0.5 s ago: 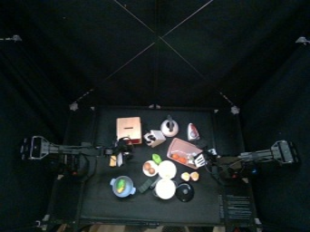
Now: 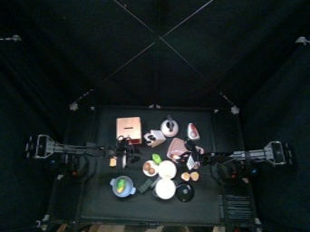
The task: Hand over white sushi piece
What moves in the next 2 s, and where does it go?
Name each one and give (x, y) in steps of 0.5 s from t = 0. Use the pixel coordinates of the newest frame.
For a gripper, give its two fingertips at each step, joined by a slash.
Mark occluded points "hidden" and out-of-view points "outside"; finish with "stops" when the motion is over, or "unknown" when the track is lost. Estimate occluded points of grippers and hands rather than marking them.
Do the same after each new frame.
white sushi piece: (175, 157) (164, 158) (158, 159) stops
robot's left gripper: (142, 152)/(142, 161) (153, 153)/(152, 164) (157, 154)/(156, 164) (157, 155)/(156, 164) (156, 157)/(156, 164)
robot's right gripper: (177, 161)/(180, 157) (165, 163)/(166, 157) (158, 163)/(160, 158) stops

